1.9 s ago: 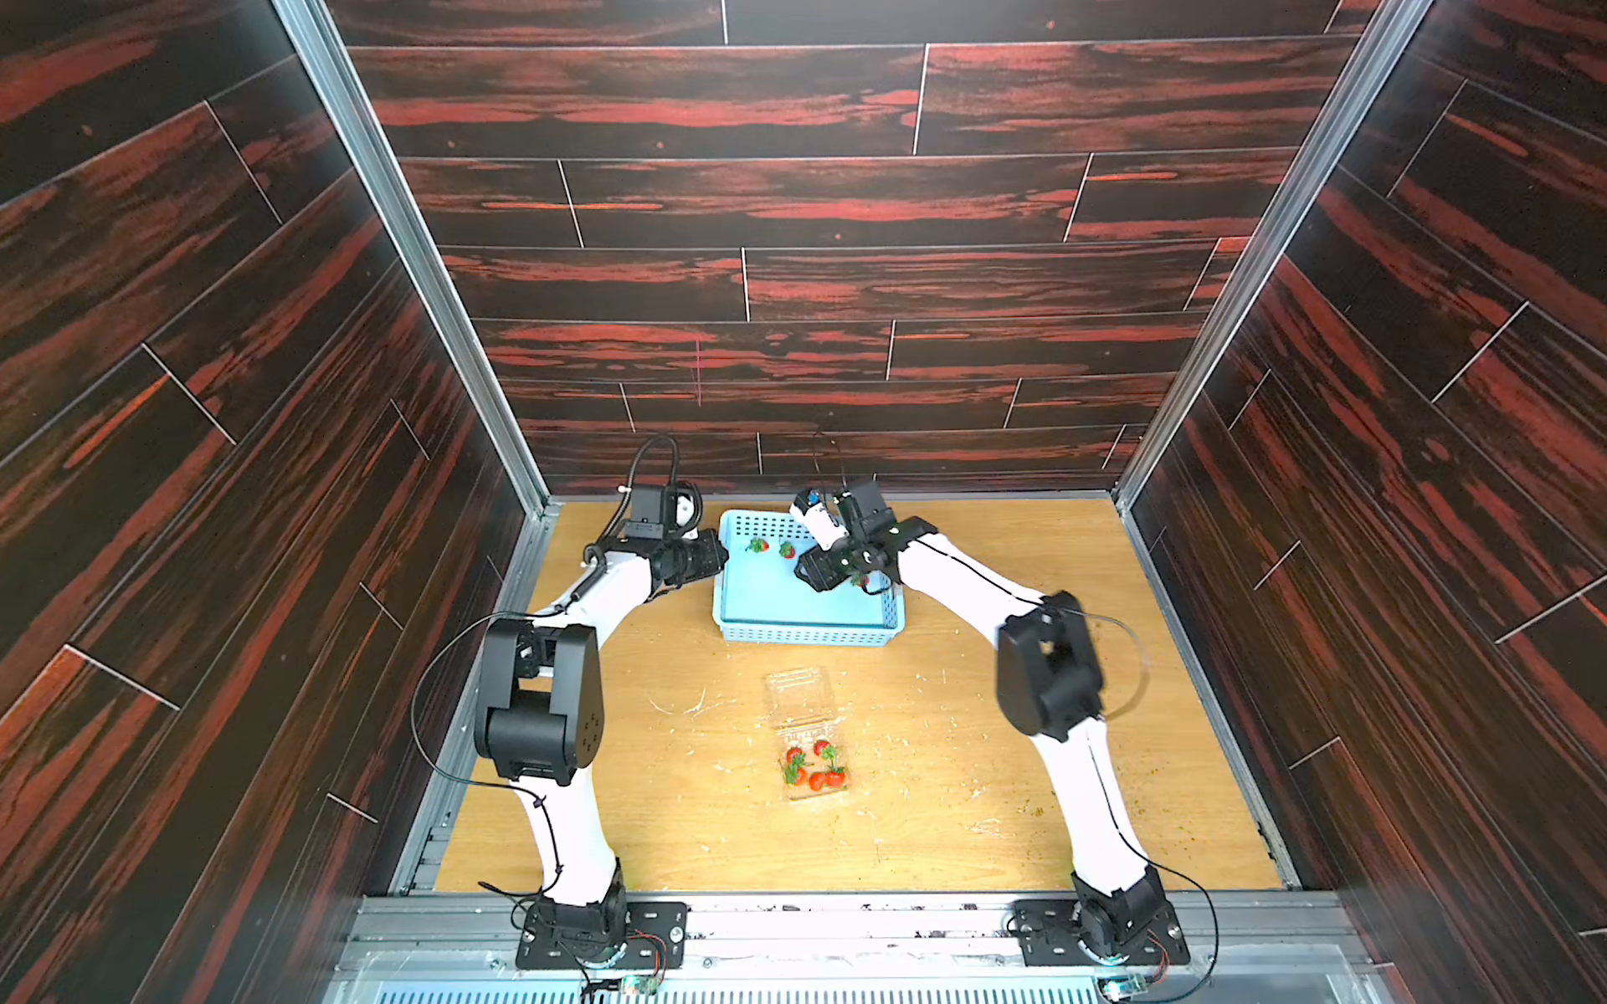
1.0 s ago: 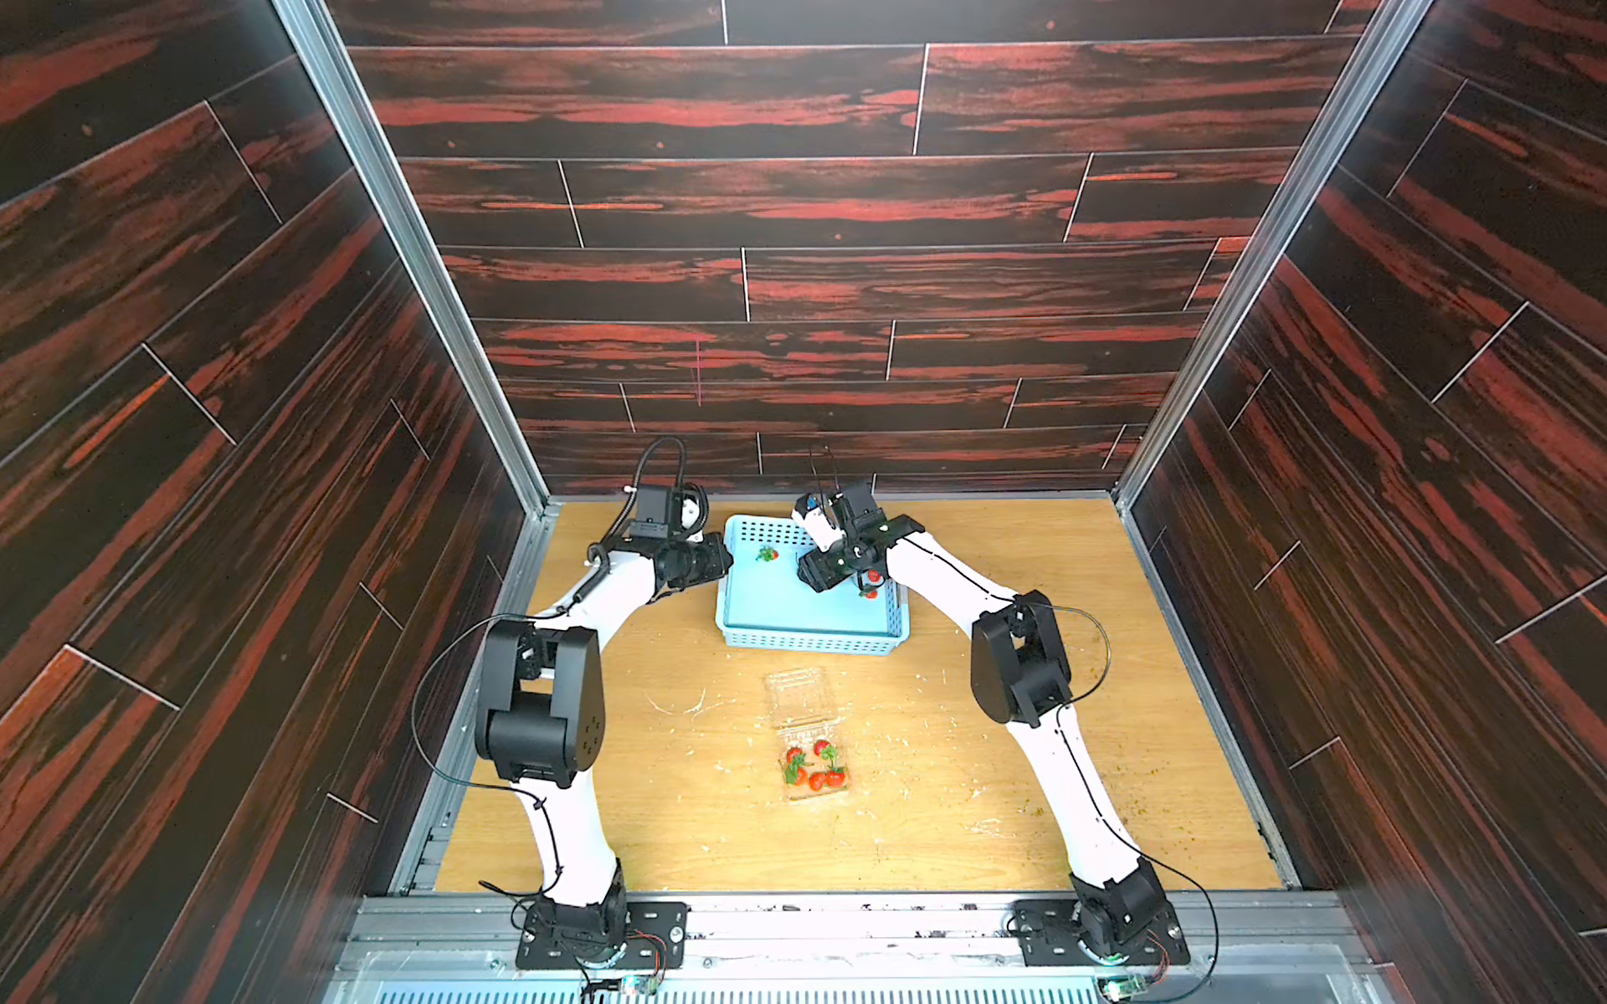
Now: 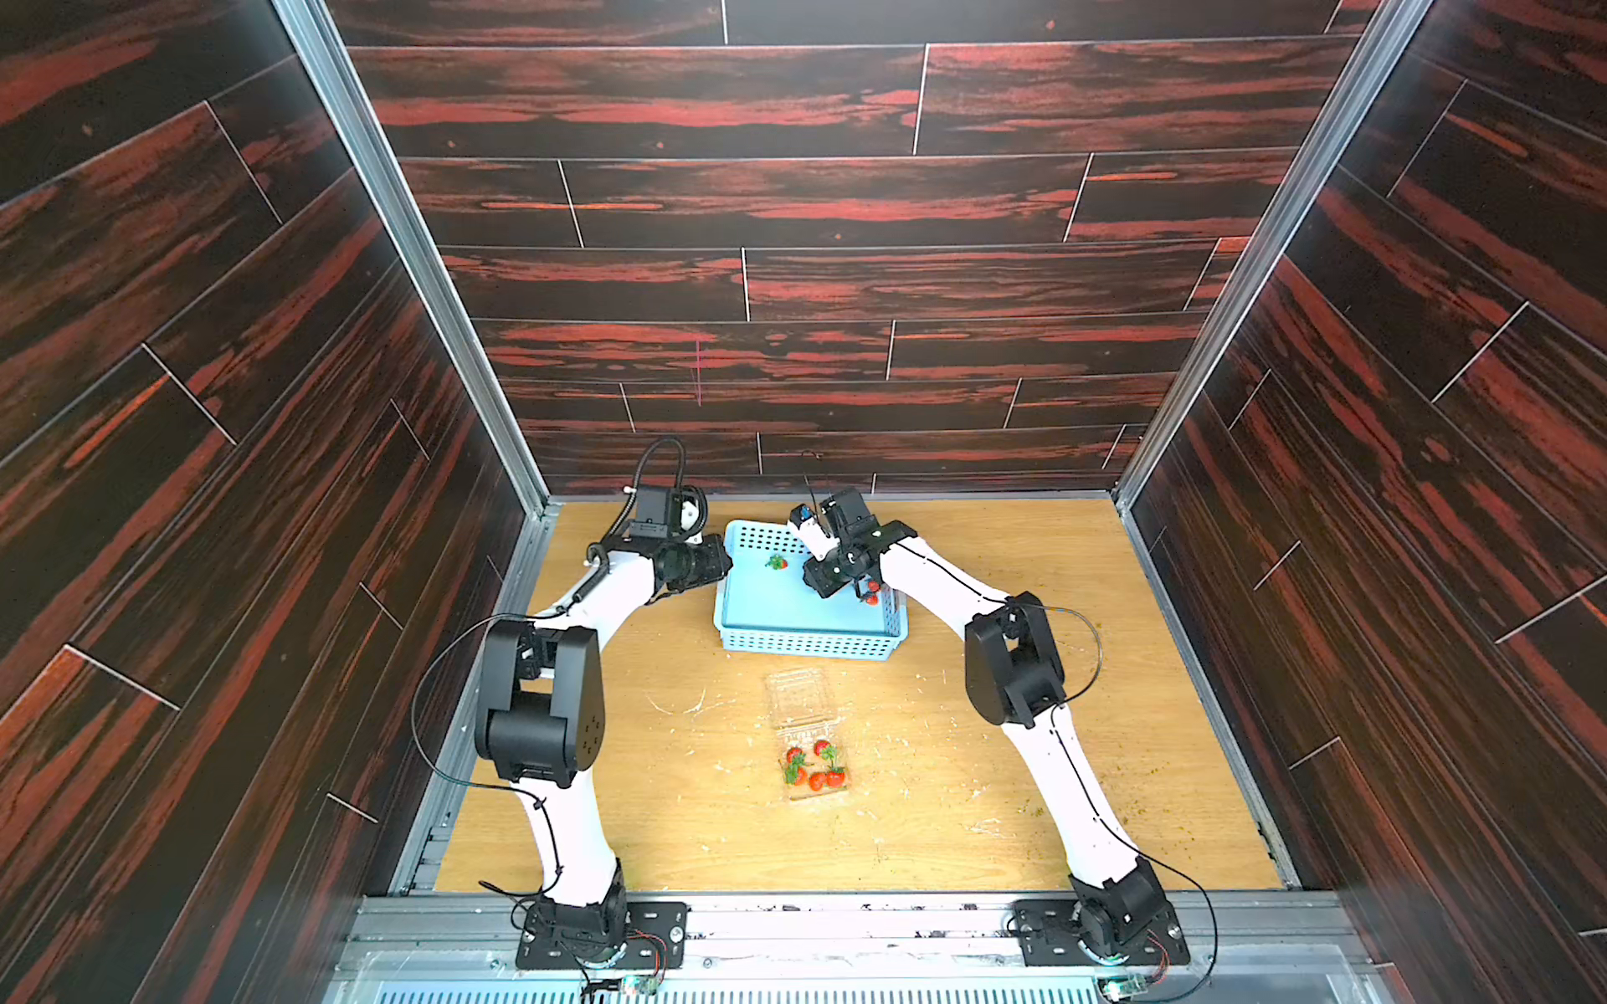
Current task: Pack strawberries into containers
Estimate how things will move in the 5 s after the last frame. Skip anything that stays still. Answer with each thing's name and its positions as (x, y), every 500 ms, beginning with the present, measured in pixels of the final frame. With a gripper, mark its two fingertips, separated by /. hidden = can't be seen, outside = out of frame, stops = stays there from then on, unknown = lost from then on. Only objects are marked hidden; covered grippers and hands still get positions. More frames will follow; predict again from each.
strawberry: (778, 562) (793, 559) (808, 568) (813, 572) (811, 568) hidden hidden hidden hidden hidden (844, 587)
robot's right gripper: (808, 578)/(818, 572) (822, 567)/(832, 560) (794, 736)/(801, 725) (802, 768)/(816, 745) (829, 618)/(849, 602) (811, 587)/(834, 570) (806, 580)/(828, 563) (808, 584)/(826, 570) (812, 581)/(818, 576) (821, 571)/(821, 571) (829, 559)/(829, 559)

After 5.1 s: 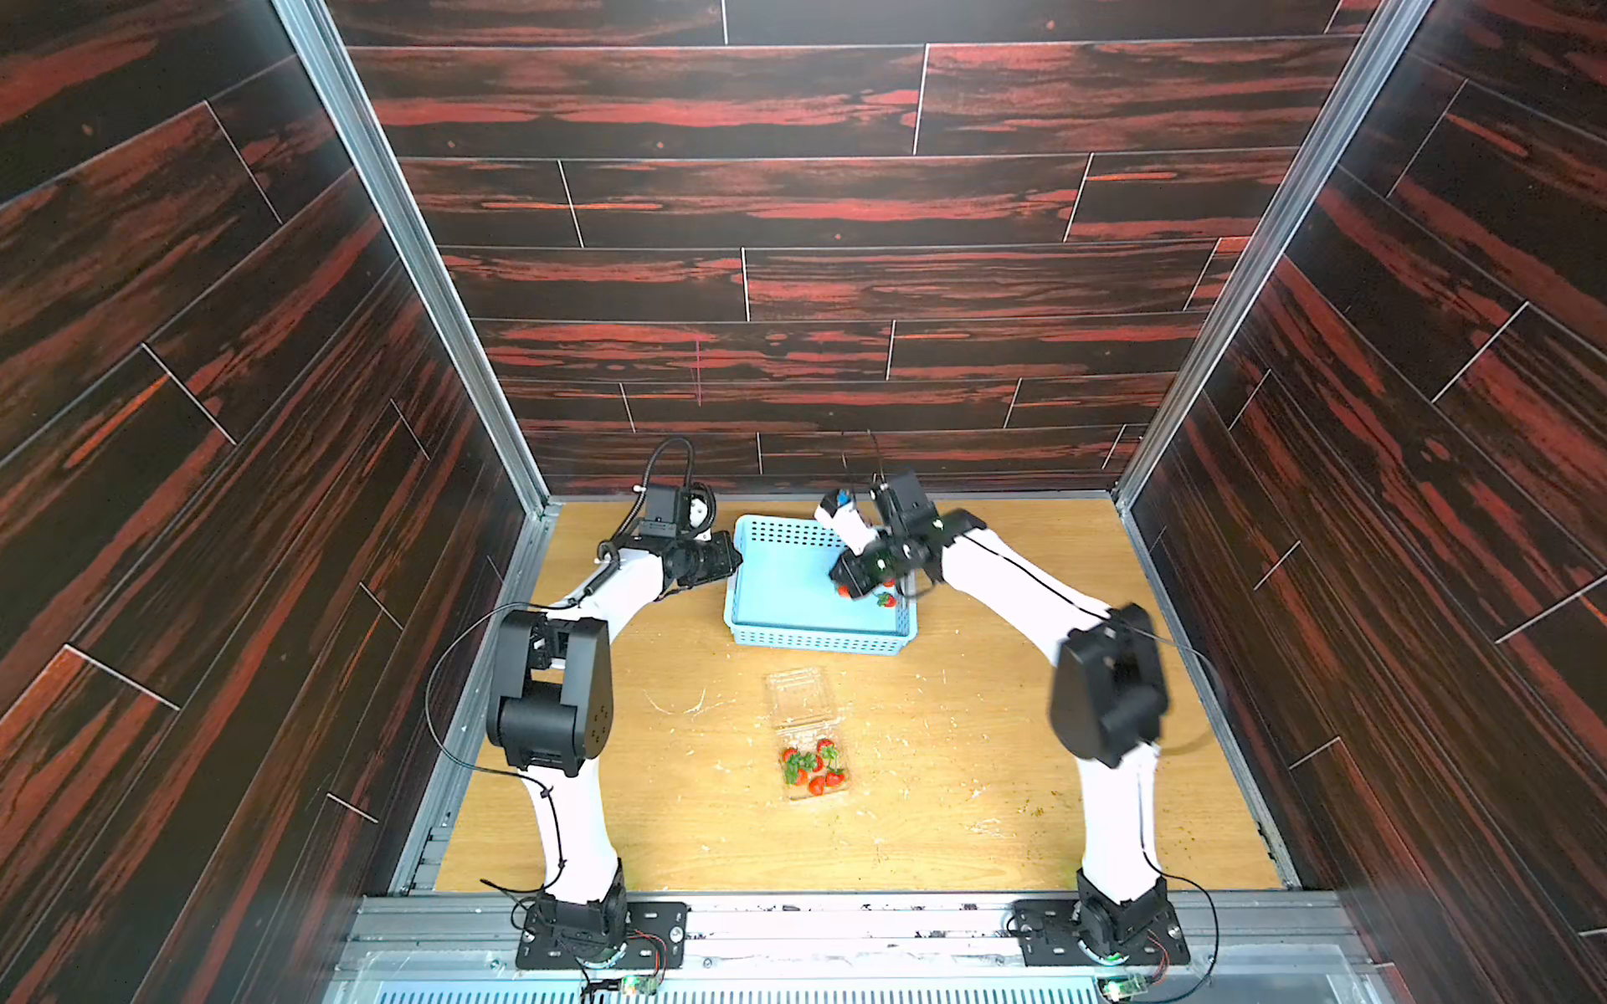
strawberry: (844, 587) (831, 680) (819, 766) stops
strawberry: (886, 600) (886, 596) (886, 592) hidden hidden (889, 603) (889, 605) hidden hidden hidden (808, 758)
robot's right gripper: (831, 576)/(831, 576) (809, 738)/(809, 738) (811, 767)/(818, 756) (844, 629)/(857, 617) (861, 596)/(877, 581) (862, 592)/(876, 579) (871, 592)/(872, 591) (866, 564)/(866, 564) (830, 625)/(830, 625) (793, 743)/(793, 743) (798, 757)/(804, 745)

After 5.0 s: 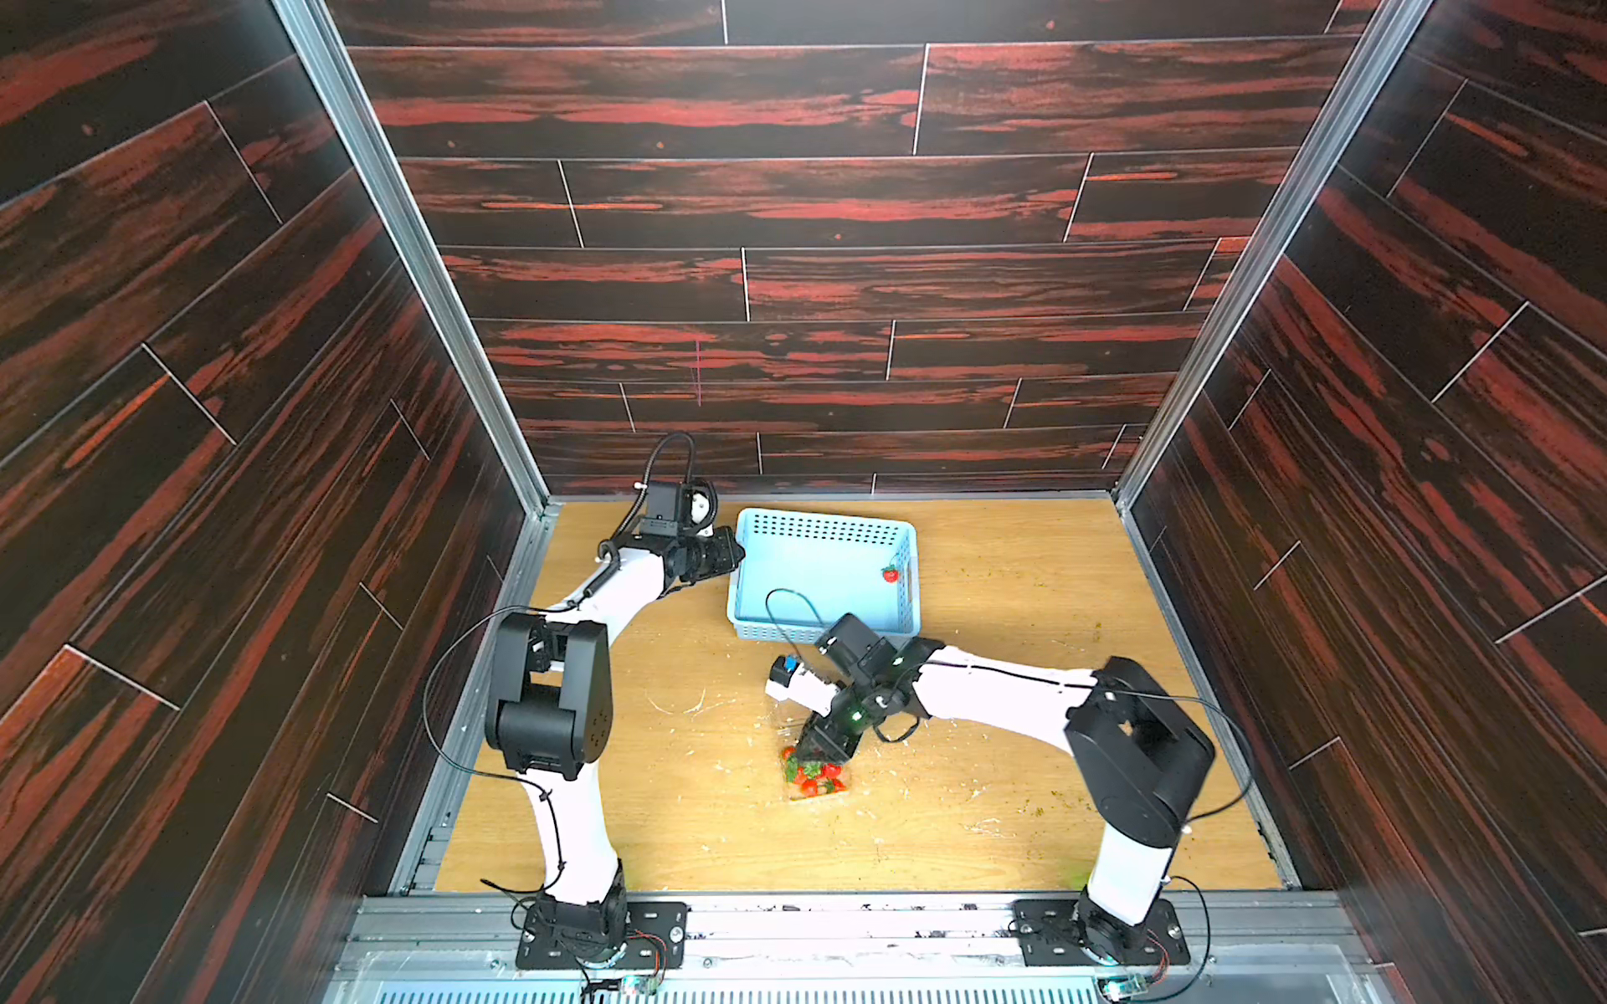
robot's right gripper: (798, 754)/(805, 742) (839, 581)/(853, 569) (864, 571)/(882, 558) (874, 575)/(896, 557) (864, 584)/(887, 569) (851, 504)/(875, 488) (861, 545)/(885, 529) (826, 571)/(847, 558) (786, 616)/(803, 604) (764, 620)/(779, 603) (770, 631)/(782, 615)

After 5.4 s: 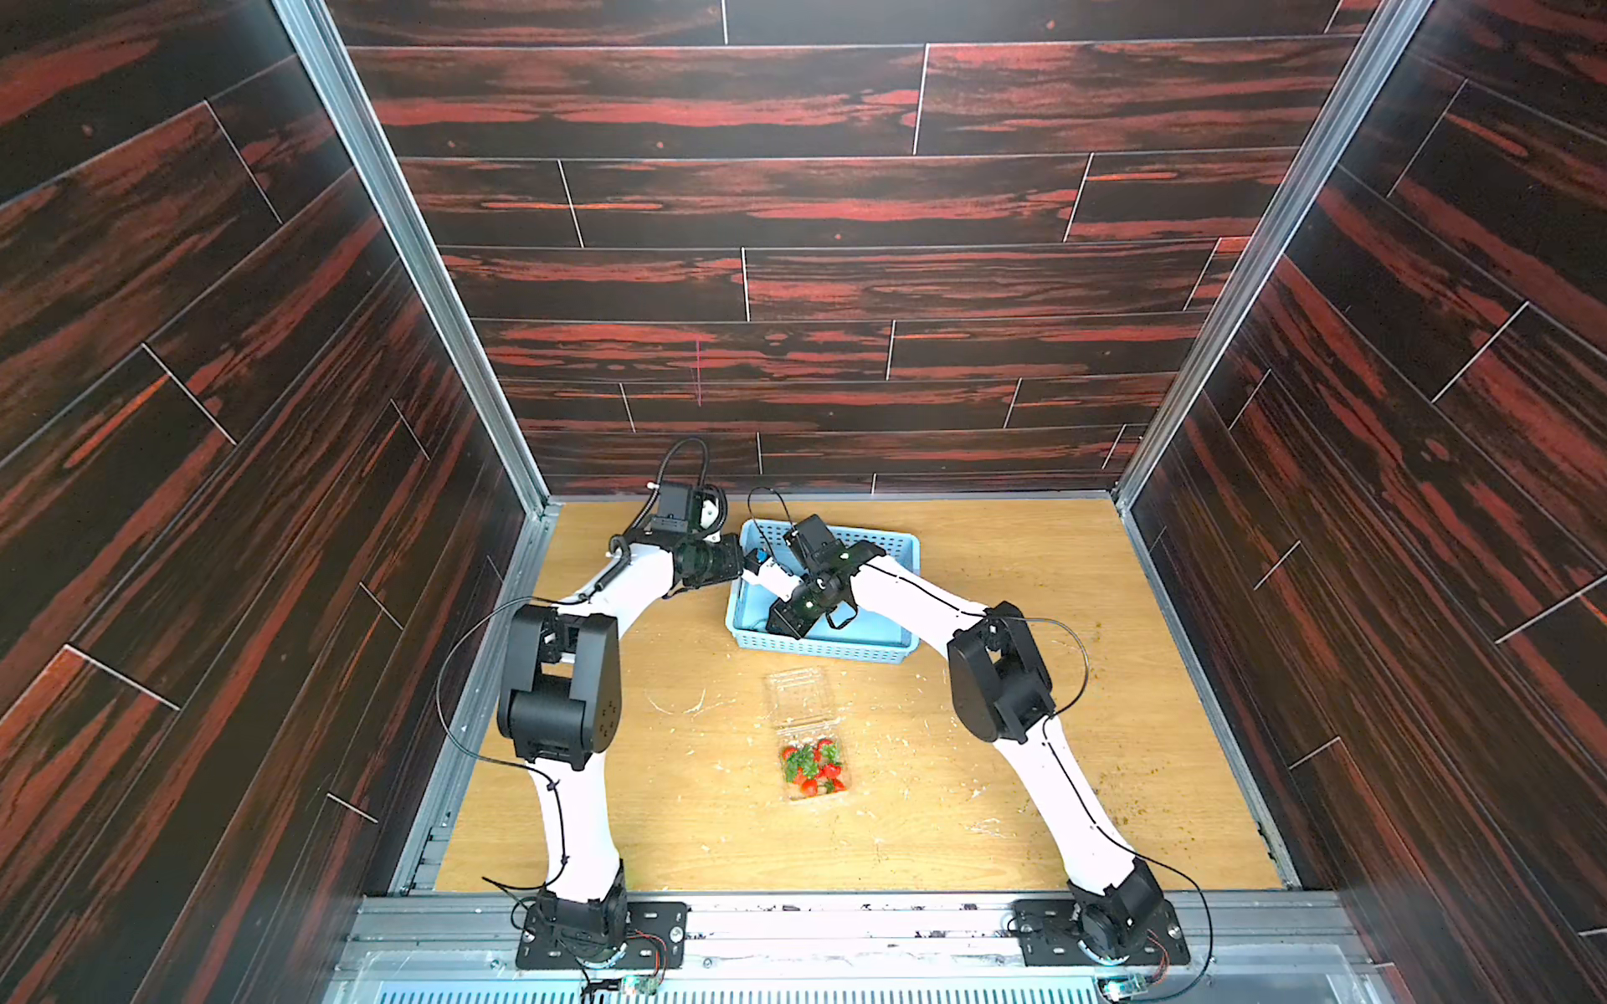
strawberry: hidden hidden hidden hidden hidden hidden (779, 609) (794, 667) (810, 740) (819, 756) (821, 756)
robot's left gripper: (741, 564)/(747, 563) (749, 564)/(754, 563) (749, 561)/(754, 560) (749, 561)/(754, 560) (748, 562)/(753, 560) (747, 567)/(753, 566) (746, 566)/(751, 565) (742, 554)/(747, 553) (733, 555)/(742, 552) (718, 563)/(742, 555) (697, 585)/(724, 575)
robot's right gripper: (770, 629)/(774, 624) (779, 623)/(780, 622) (768, 620)/(777, 612) (771, 628)/(779, 619) (764, 623)/(767, 620) (771, 630)/(771, 630) (784, 587)/(784, 587) (804, 649)/(804, 649) (816, 750)/(816, 750) (821, 767)/(821, 766) (825, 781)/(836, 764)

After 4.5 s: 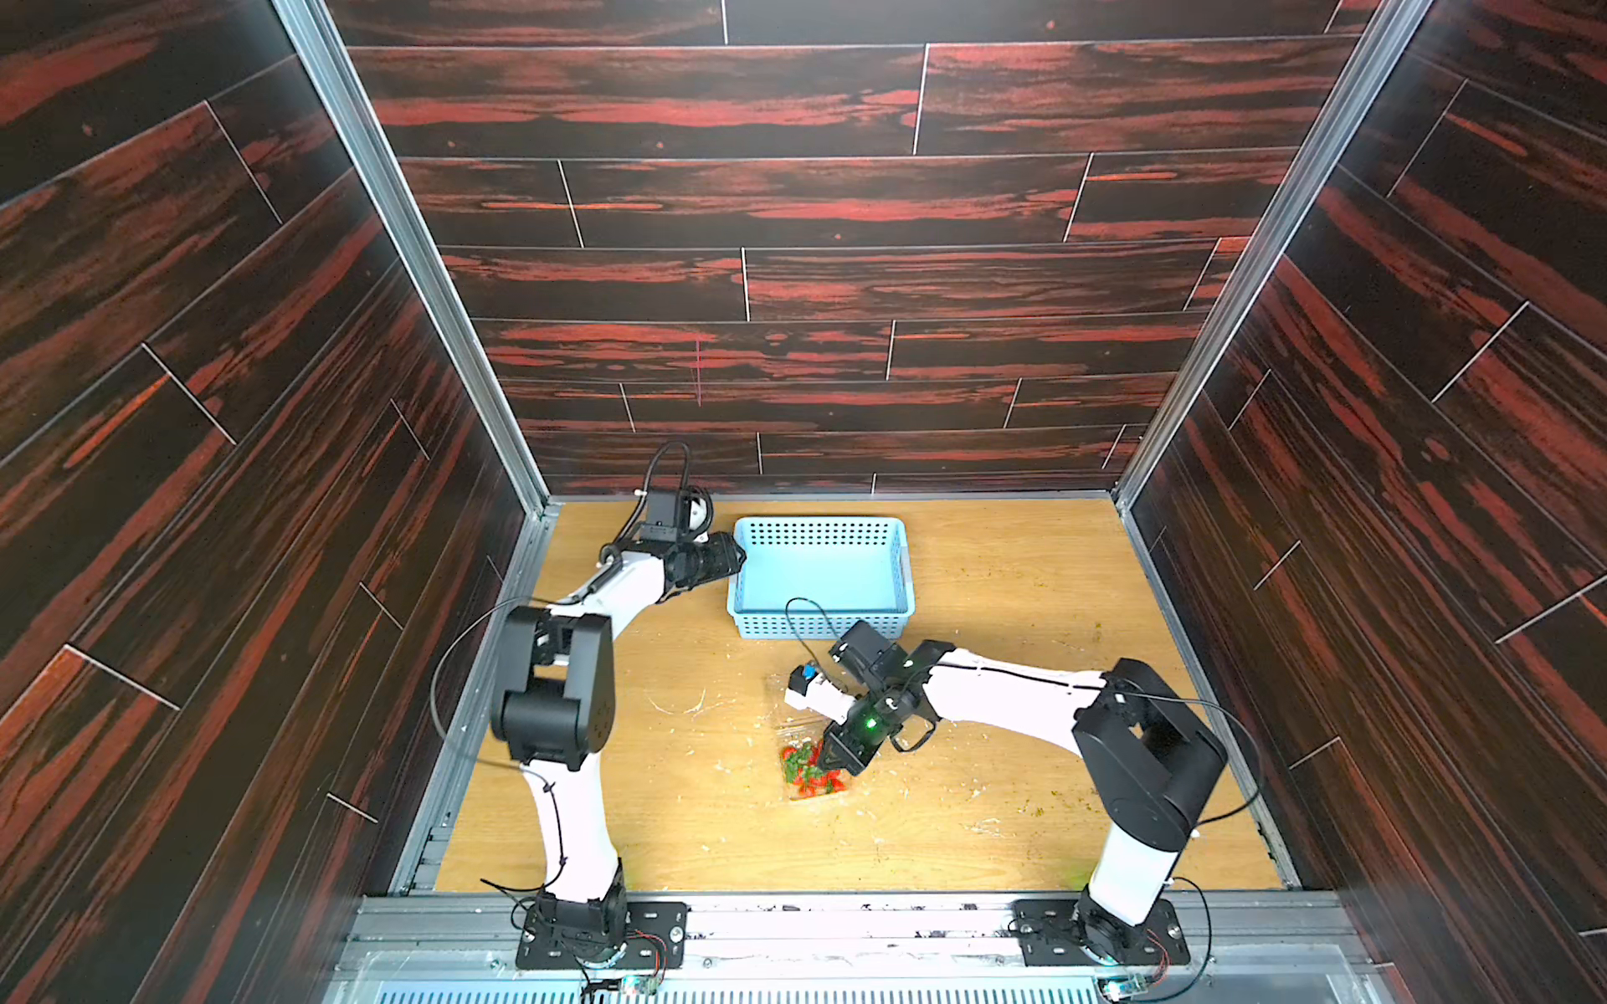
strawberry: (806, 763) (811, 761) (813, 761) (813, 761) (813, 761) (819, 759) (834, 756) (847, 752) stops
strawberry: (824, 768) hidden (831, 763) (831, 763) (831, 763) (837, 760) (852, 753) (864, 748) stops
strawberry: (803, 756) (808, 753) (808, 753) (808, 753) (808, 753) (814, 752) (828, 750) (839, 747) stops
strawberry: (819, 756) (821, 756) (824, 753) (824, 753) (824, 753) (829, 751) (843, 747) (854, 742) stops
robot's left gripper: (718, 563)/(742, 555) (697, 585)/(724, 575) (708, 623)/(734, 613) (738, 668)/(762, 658) (741, 675)/(765, 665) (730, 684)/(754, 673) (717, 683)/(740, 671) (716, 674)/(737, 661) (757, 675)/(776, 663) stops
robot's right gripper: (821, 767)/(821, 766) (825, 781)/(836, 764) (824, 708)/(839, 692) (819, 694)/(834, 684) (807, 682)/(821, 672) (797, 684)/(805, 678) (799, 685)/(801, 684) (795, 681)/(795, 681) (797, 677)/(797, 677) stops

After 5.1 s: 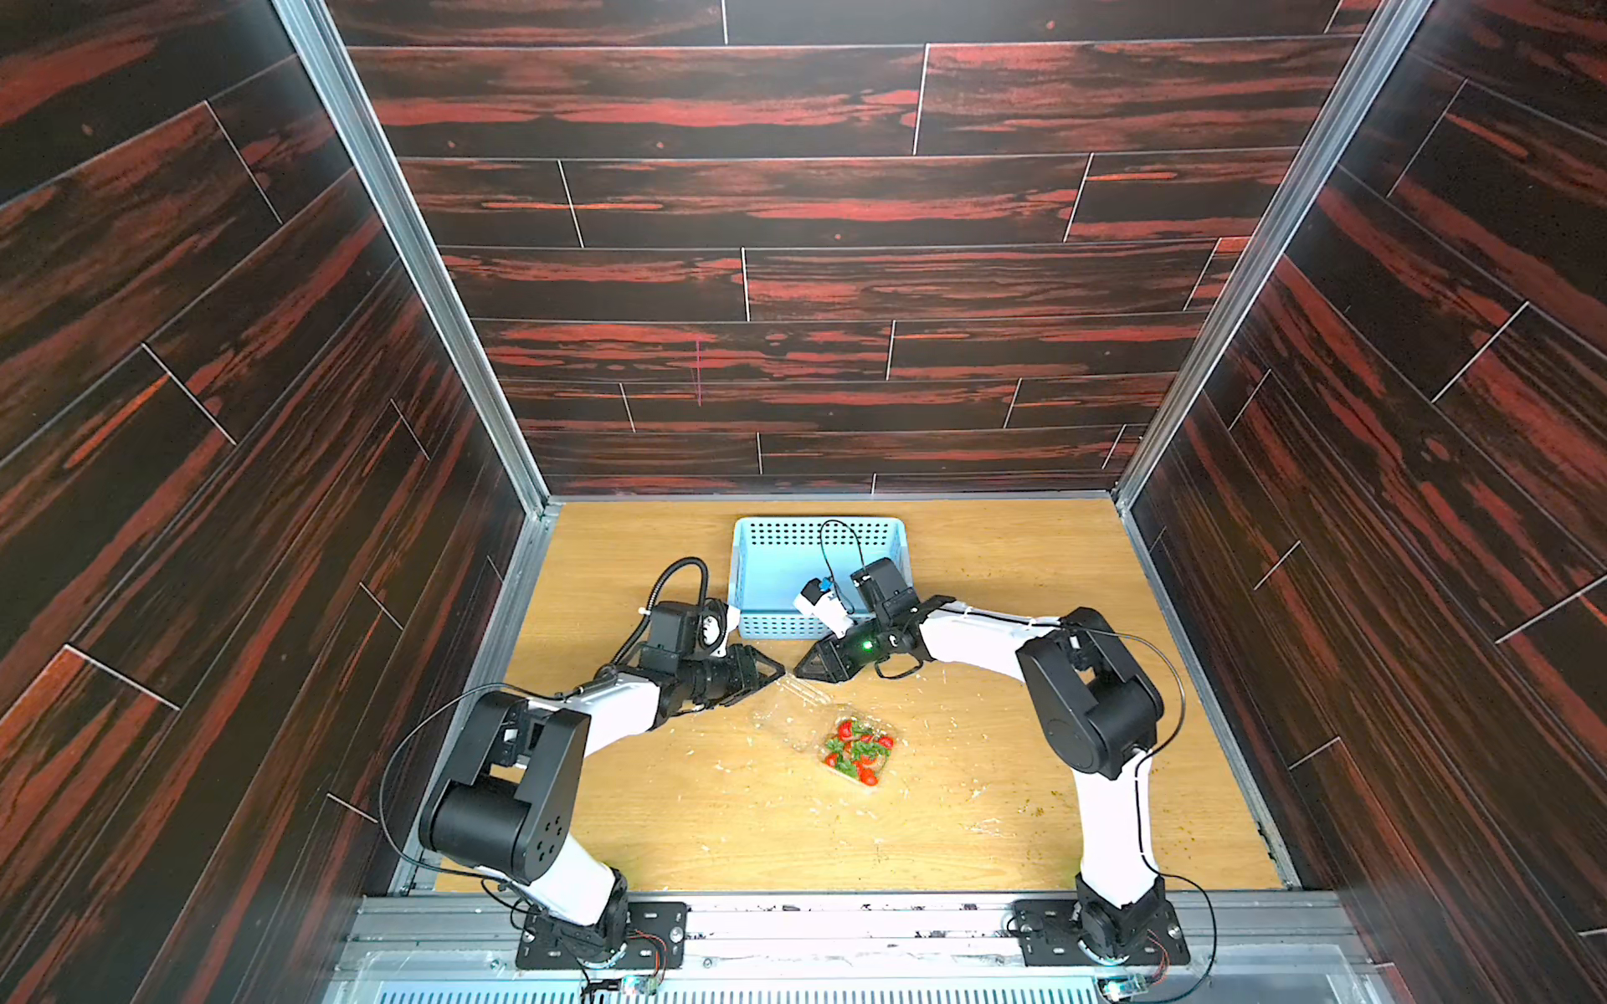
clear clamshell container: (829, 735) (830, 736) (831, 737) (832, 739) (834, 740) (834, 740) (831, 741) (834, 746) (845, 751) (859, 755) (866, 745)
strawberry: (849, 753) (851, 754) (852, 755) (855, 756) (859, 758) (856, 758) (854, 758) (859, 764) (867, 774) (879, 783) (881, 776)
strawberry: (866, 748) (868, 749) (870, 750) (873, 752) (876, 756) (874, 756) (872, 756) (877, 761) (885, 771) (897, 780) (899, 776)
strawberry: (841, 748) (843, 749) (845, 750) (848, 751) (851, 753) (849, 753) (847, 753) (852, 759) (860, 769) (871, 778) (874, 771)
strawberry: (856, 743) (858, 744) (860, 745) (863, 746) (866, 748) (864, 748) (862, 748) (867, 754) (875, 764) (887, 773) (889, 768)
robot's left gripper: (769, 679)/(783, 671) (770, 679)/(784, 671) (775, 673)/(789, 666) (785, 672)/(800, 666) (789, 663)/(803, 657) (747, 689)/(771, 681) (758, 713)/(782, 704) (773, 710)/(796, 701) (786, 700)/(806, 690) (809, 692)/(827, 684) (820, 683)/(837, 675)
robot's right gripper: (797, 672)/(805, 665) (861, 672)/(871, 667) (887, 724)/(896, 725) (906, 722)/(914, 725) (913, 734)/(920, 739) (901, 740)/(910, 744) (895, 741)/(905, 746) (891, 736)/(900, 741) stops

